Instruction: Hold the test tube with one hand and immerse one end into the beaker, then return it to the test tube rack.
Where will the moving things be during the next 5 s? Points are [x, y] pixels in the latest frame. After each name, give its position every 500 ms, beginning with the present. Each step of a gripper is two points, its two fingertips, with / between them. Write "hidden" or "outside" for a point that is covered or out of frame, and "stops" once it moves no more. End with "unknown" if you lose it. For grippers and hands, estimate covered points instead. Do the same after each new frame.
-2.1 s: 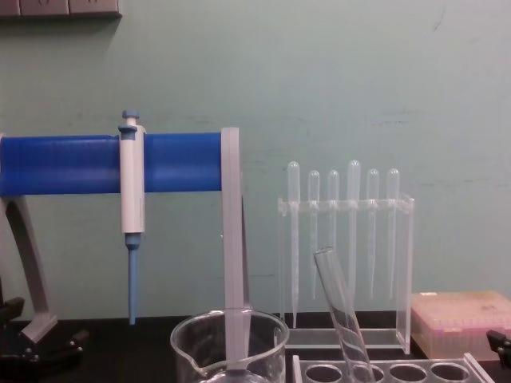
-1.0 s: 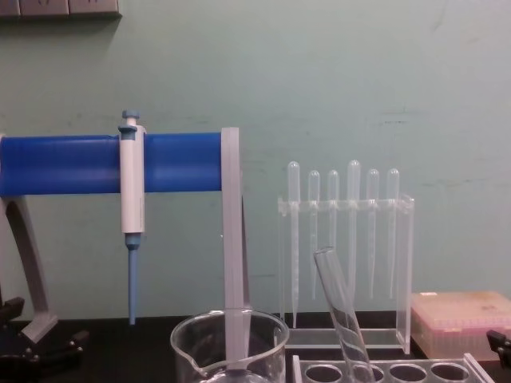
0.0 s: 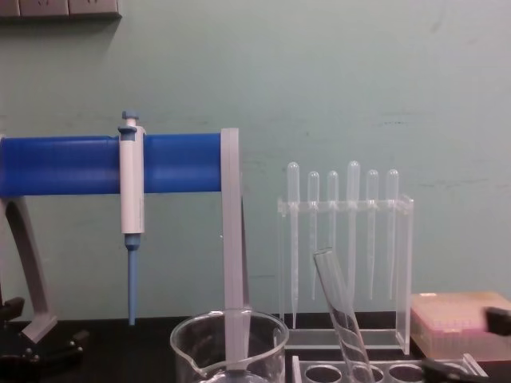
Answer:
glass test tube: [357, 362] [357, 362] [357, 362] [360, 349] [366, 305] [374, 245] [375, 234] stops
robot's right gripper: [431, 375]/[489, 321] [313, 337]/[364, 290] [309, 320]/[344, 291] [318, 314]/[330, 304] [331, 233]/[344, 227] [342, 185]/[356, 180] stops

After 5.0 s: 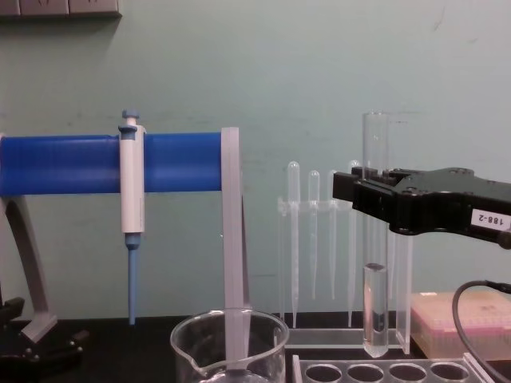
glass test tube: [375, 235] [375, 235] [375, 235] [346, 213] [318, 192] [283, 180] [237, 215] [228, 278] [228, 314] stops
robot's right gripper: [342, 187]/[355, 182] [342, 187]/[355, 182] [342, 187]/[355, 182] [342, 187]/[355, 182] [337, 178]/[350, 173] [236, 119]/[251, 115] [205, 170]/[219, 165] [197, 236]/[211, 230] [196, 271]/[210, 264] stops

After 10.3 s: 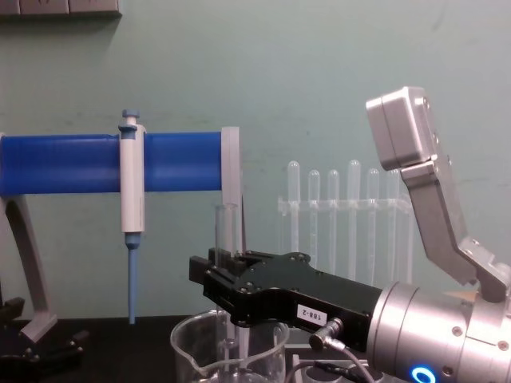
glass test tube: [228, 313] [228, 313] [228, 313] [228, 313] [228, 313] [228, 313] [228, 313] [228, 313] [228, 313] [228, 313] [221, 241]
robot's right gripper: [197, 269]/[211, 261] [197, 268]/[211, 261] [197, 269]/[211, 261] [197, 268]/[211, 261] [197, 268]/[211, 261] [197, 268]/[211, 261] [197, 268]/[211, 261] [197, 269]/[211, 261] [197, 268]/[211, 261] [197, 268]/[211, 261] [188, 191]/[203, 185]

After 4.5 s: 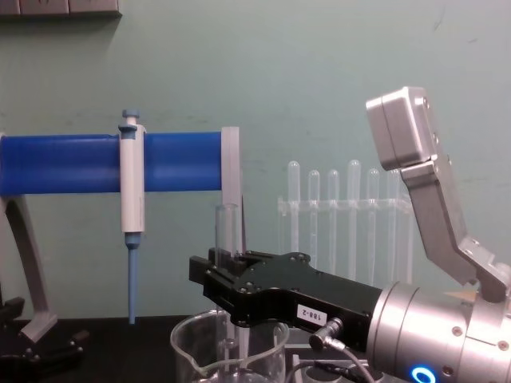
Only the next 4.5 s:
glass test tube: [228, 313] [221, 241] [281, 132] [353, 224] [375, 281] [367, 316] [361, 347] [358, 359] stops
robot's right gripper: [197, 268]/[211, 261] [188, 191]/[203, 185] [251, 88]/[267, 84] [350, 186]/[365, 180] [344, 231]/[359, 225] [332, 269]/[346, 262] [323, 300]/[337, 291] [321, 332]/[363, 300] [446, 333]/outside outside

